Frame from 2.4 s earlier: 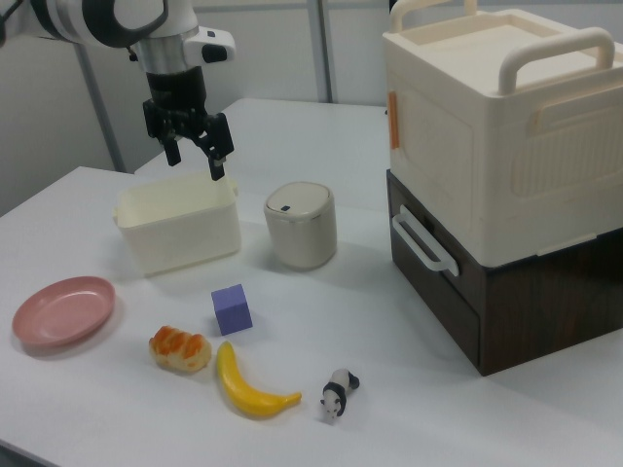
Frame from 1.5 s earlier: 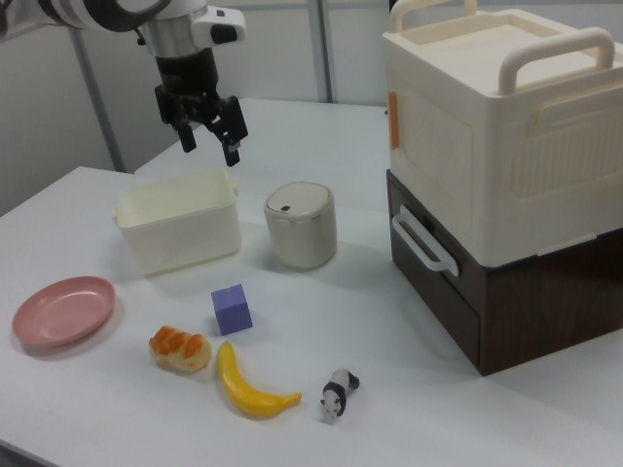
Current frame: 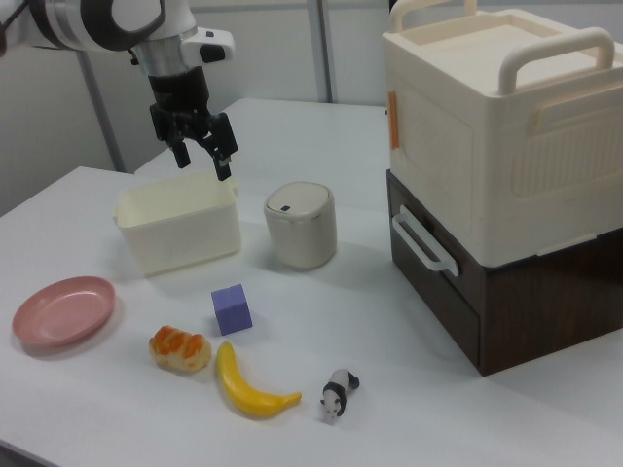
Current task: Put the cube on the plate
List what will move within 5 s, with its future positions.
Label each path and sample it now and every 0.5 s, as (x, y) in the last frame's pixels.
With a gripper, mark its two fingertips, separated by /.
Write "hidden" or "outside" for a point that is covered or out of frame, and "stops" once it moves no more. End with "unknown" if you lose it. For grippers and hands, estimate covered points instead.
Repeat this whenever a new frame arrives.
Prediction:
gripper: (225, 178)/(188, 167) (224, 179)/(188, 168) (223, 186)/(187, 175) (221, 190)/(184, 179) (220, 190)/(183, 179) (243, 230)/(206, 225) (262, 270)/(224, 273) (245, 297)/(207, 304) (249, 318)/(215, 327) (231, 325)/(230, 325) (231, 321)/(231, 321)

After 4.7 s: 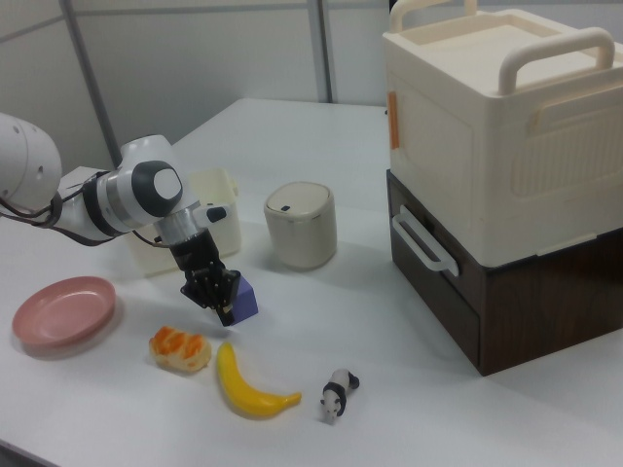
purple cube: (235, 300) (235, 296) (230, 292) (224, 288) (219, 285) (219, 285) (225, 288) (233, 291) (238, 294) (243, 297) (249, 299)
gripper: (231, 324)/(231, 324) (235, 308)/(229, 309) (255, 282)/(221, 288) (256, 280)/(222, 287) (228, 275)/(196, 279) (224, 269)/(194, 268) (237, 277)/(209, 278) (242, 268)/(218, 271) (238, 280)/(213, 283) (244, 288)/(220, 294) (251, 303)/(230, 309)

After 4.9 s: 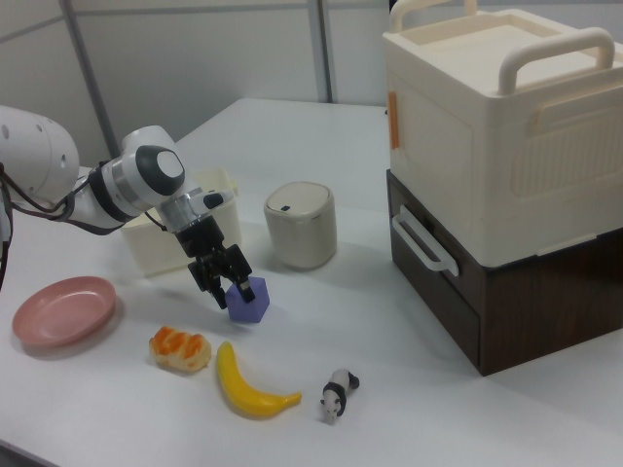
purple cube: (247, 300) (258, 295) (247, 283) (230, 269) (190, 260) (101, 261) (67, 270) (74, 284) (79, 295) stops
gripper: (251, 301)/(228, 307) (247, 308)/(244, 309) (251, 307)/(248, 308) (238, 288)/(236, 288) (177, 273)/(174, 273) (86, 270)/(83, 271) (32, 284)/(30, 285) (41, 285)/(31, 290) (46, 279)/(25, 289) (91, 254)/(69, 263) (170, 198)/(139, 195)

